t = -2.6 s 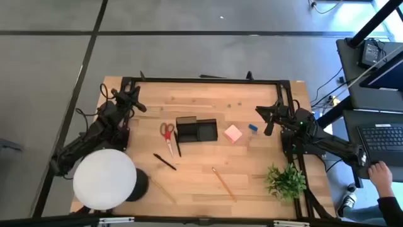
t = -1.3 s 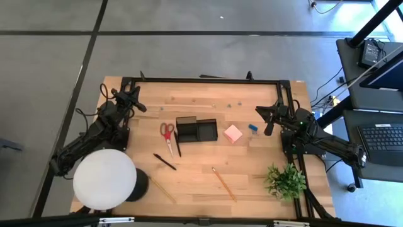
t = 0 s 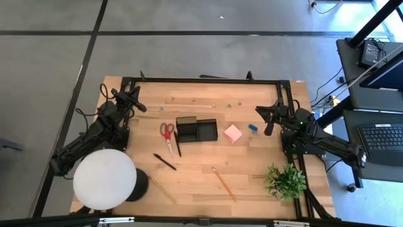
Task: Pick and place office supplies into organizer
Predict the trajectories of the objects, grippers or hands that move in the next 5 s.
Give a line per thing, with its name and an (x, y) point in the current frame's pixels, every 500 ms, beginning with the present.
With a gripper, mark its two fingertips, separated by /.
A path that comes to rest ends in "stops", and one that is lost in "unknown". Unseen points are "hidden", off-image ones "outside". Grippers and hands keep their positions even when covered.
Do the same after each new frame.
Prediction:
robot's left gripper: (140, 87)/(141, 87) (140, 87)/(141, 87) (140, 87)/(141, 87) (140, 87)/(141, 87) (140, 87)/(141, 87) (140, 87)/(141, 87) (140, 87)/(141, 87) (141, 87)/(141, 87) (142, 87)/(144, 89) (148, 92)/(151, 95) (151, 95)/(152, 97)

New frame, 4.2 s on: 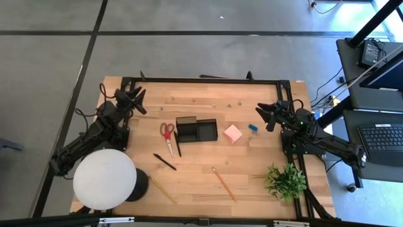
robot's left gripper: (143, 87)/(147, 90) (150, 93)/(152, 96) (150, 94)/(152, 96) (156, 88)/(158, 91) (163, 89)/(166, 92) (165, 102)/(168, 105) (164, 120)/(168, 124) (161, 125)/(165, 128) (164, 125)/(167, 129) (161, 130)/(164, 133) (162, 130)/(166, 133)

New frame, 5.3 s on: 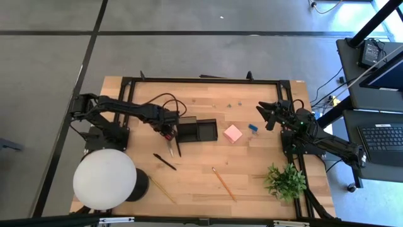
red-handled scissors: (168, 137) (168, 137) (168, 137) (163, 140) (160, 137) (168, 120) (180, 100) (181, 103) (180, 108) (183, 110) (186, 112)
black pen: (165, 162) (165, 162) (165, 162) (159, 168) stops
robot's left gripper: (161, 127)/(165, 130) (158, 127)/(162, 130) (158, 128)/(162, 131) (160, 130)/(161, 130) (162, 126)/(162, 127) (163, 112)/(163, 113) (178, 84)/(178, 85) (179, 92)/(180, 93) (177, 98)/(177, 99) (181, 98)/(181, 99) (185, 103)/(185, 104)

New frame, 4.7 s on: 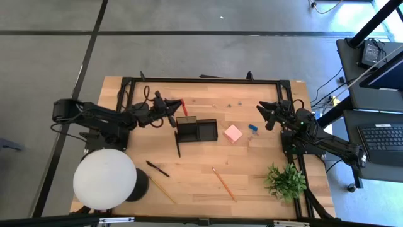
red-handled scissors: (185, 110) (186, 113) (186, 113) (190, 116) (193, 121) stops
robot's left gripper: (183, 101)/(184, 101) (185, 104)/(186, 105) (185, 103)/(186, 105) (186, 106)/(187, 108) (186, 108)/(187, 110) (183, 103)/(184, 105) (176, 111)/(177, 113) (173, 128)/(172, 131) (170, 141)/(169, 146) (159, 150)/(157, 156) (160, 155)/(157, 161)

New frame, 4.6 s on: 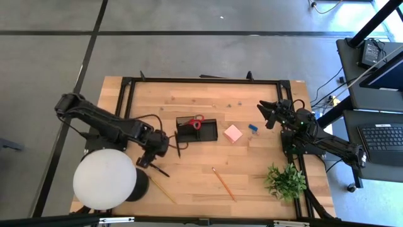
black pen: (157, 169) (157, 169) (157, 169) (157, 169) (157, 169) (157, 169) (156, 167) (155, 164) (153, 160) (181, 123) (185, 113)
robot's left gripper: (159, 153)/(155, 159) (161, 156)/(157, 161) (161, 159)/(157, 165) (157, 160)/(153, 166) (157, 162)/(154, 168) (153, 162)/(150, 168) (152, 162)/(150, 166) (153, 162)/(152, 164) (157, 156)/(157, 158) (180, 136)/(180, 138) (194, 110)/(194, 112)

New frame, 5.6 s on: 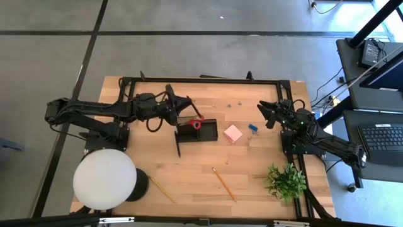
black pen: (194, 107) (193, 105) (189, 99) (186, 101) (182, 107) (182, 112) (183, 117) (185, 119) (182, 123) stops
robot's left gripper: (192, 100)/(192, 102) (190, 97)/(190, 98) (187, 92)/(186, 92) (186, 92)/(184, 92) (181, 101)/(180, 100) (184, 108)/(182, 107) (187, 111)/(185, 110) (190, 113)/(187, 112) (191, 107)/(187, 106) (184, 75)/(186, 77) (159, 75)/(163, 76)

